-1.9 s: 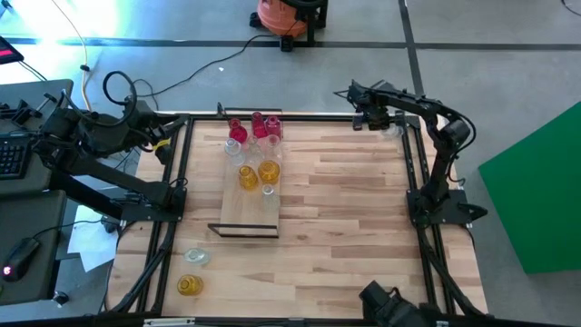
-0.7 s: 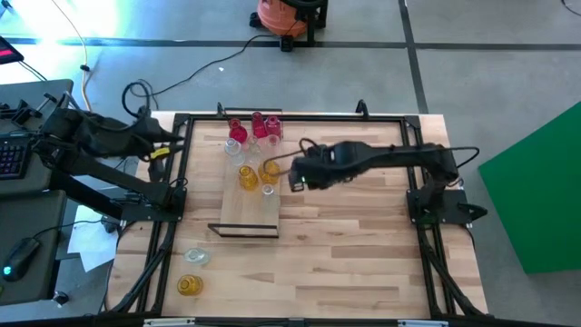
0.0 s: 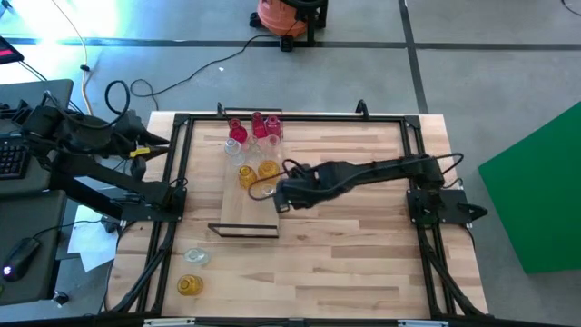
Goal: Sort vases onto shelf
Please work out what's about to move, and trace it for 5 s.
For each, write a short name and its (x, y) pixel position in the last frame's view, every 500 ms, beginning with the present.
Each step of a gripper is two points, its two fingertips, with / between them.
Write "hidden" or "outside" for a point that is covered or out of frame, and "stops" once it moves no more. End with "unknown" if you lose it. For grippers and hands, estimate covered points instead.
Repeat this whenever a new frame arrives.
narrow-necked clear glass vase: (269, 197) (267, 198) (260, 201) (253, 202) (249, 202) (244, 202) stops
robot's right gripper: (297, 201)/(297, 201) (287, 191)/(287, 191) (275, 200)/(275, 200) (273, 202)/(273, 202) (270, 202)/(270, 202) (268, 205)/(268, 205) (264, 206)/(266, 205) (264, 207)/(266, 206) (257, 206)/(264, 204) (256, 204)/(263, 202) (268, 202)/(271, 200)

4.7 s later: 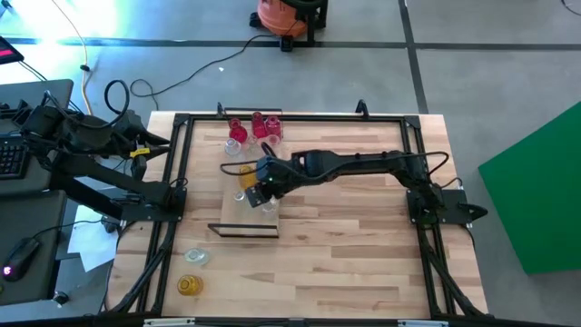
robot's left gripper: (171, 143)/(173, 149) (171, 143)/(173, 149) (171, 143)/(173, 149) (171, 143)/(173, 149) (171, 143)/(173, 149) (171, 143)/(173, 149) (171, 143)/(173, 149) (171, 143)/(173, 149) (171, 144)/(173, 149) (171, 147)/(172, 152) (171, 171)/(170, 176)
robot's right gripper: (254, 197)/(261, 194) (270, 212)/(271, 211) (268, 217)/(268, 217) (271, 221)/(271, 221) (269, 218)/(269, 218) (267, 212)/(267, 212) (265, 216)/(265, 216) (275, 217)/(275, 217) (271, 209)/(271, 209) (270, 208)/(270, 208) (274, 214)/(274, 214)

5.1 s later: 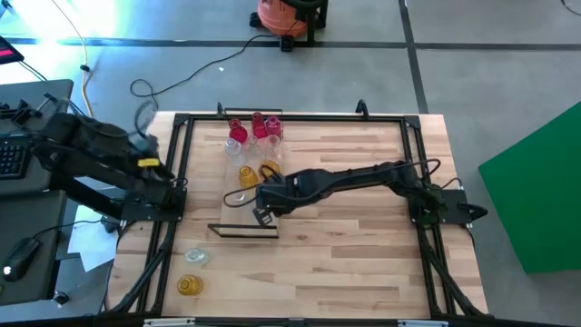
robot's left gripper: (175, 178)/(174, 183) (208, 200)/(207, 205) (229, 209)/(229, 214) (237, 211)/(238, 216) (238, 207)/(240, 212) (239, 204)/(240, 209) (238, 207)/(240, 211) (216, 196)/(216, 201) (193, 243)/(190, 248) (180, 276)/(178, 282) (180, 300)/(178, 307)
robot's right gripper: (273, 208)/(273, 208) (296, 169)/(296, 169) (306, 149)/(306, 149) (308, 147)/(308, 147) (308, 147)/(308, 147) (308, 147)/(308, 147) (308, 147)/(308, 147) (309, 148)/(309, 148) (311, 148)/(311, 148) (311, 150)/(311, 150) (311, 155)/(311, 155)

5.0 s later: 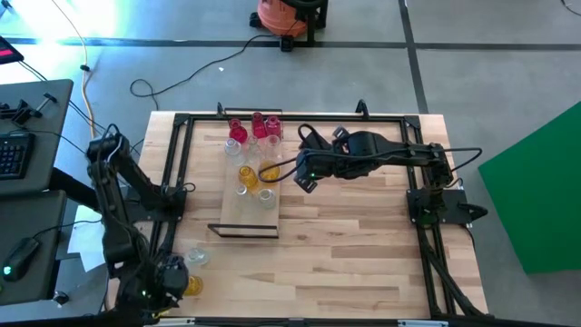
squat clear glass vase: (197, 257) (197, 257) (197, 257) (197, 257) (197, 257) (199, 251) (204, 237) (210, 219) (212, 213) stops
robot's left gripper: (180, 300)/(178, 307) (175, 304)/(172, 312) (181, 299)/(176, 315) (190, 299)/(185, 314) (182, 283)/(179, 297) (185, 287)/(181, 303) (188, 285)/(185, 301) (184, 287)/(181, 303) (187, 280)/(184, 295) (187, 283)/(183, 301) (191, 286)/(186, 304)
robot's right gripper: (311, 155)/(311, 155) (313, 166)/(313, 166) stops

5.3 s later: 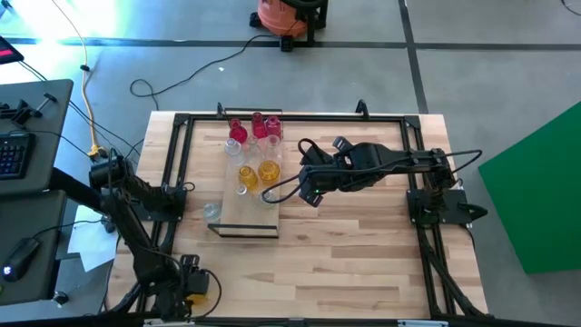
amber glass vase: (196, 294) (217, 279) (237, 271) (240, 268) (240, 268) (241, 269) (243, 269) stops
robot's left gripper: (196, 282)/(193, 299) (211, 267)/(211, 284) (214, 265)/(214, 279) (218, 271)/(216, 285) (231, 261)/(227, 275) (235, 271)/(231, 284) (241, 271)/(236, 284) (241, 269)/(237, 282) (243, 264)/(240, 277) stops

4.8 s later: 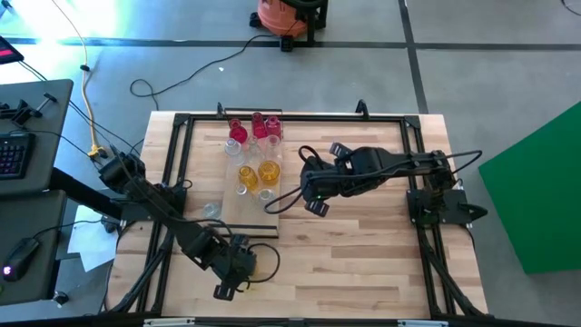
amber glass vase: (246, 267) hidden hidden hidden hidden (234, 217) (224, 200) (213, 182) (206, 168) (213, 165) (222, 167)
robot's left gripper: (246, 267)/(243, 280) (241, 269)/(241, 272) (240, 270)/(240, 271) (234, 266)/(234, 267) (232, 257)/(232, 258) (225, 220)/(225, 222) (219, 184)/(219, 186) (211, 168)/(211, 169) (197, 170)/(198, 171) (210, 165)/(211, 166) (220, 165)/(220, 166)
robot's right gripper: (315, 178)/(315, 178) (315, 178)/(315, 178) (315, 177)/(315, 177) (315, 176)/(315, 176) (315, 177)/(315, 177) (315, 175)/(315, 175) (315, 172)/(315, 172) (315, 170)/(315, 170) (316, 160)/(316, 160) (319, 142)/(319, 142) (319, 142)/(319, 142)

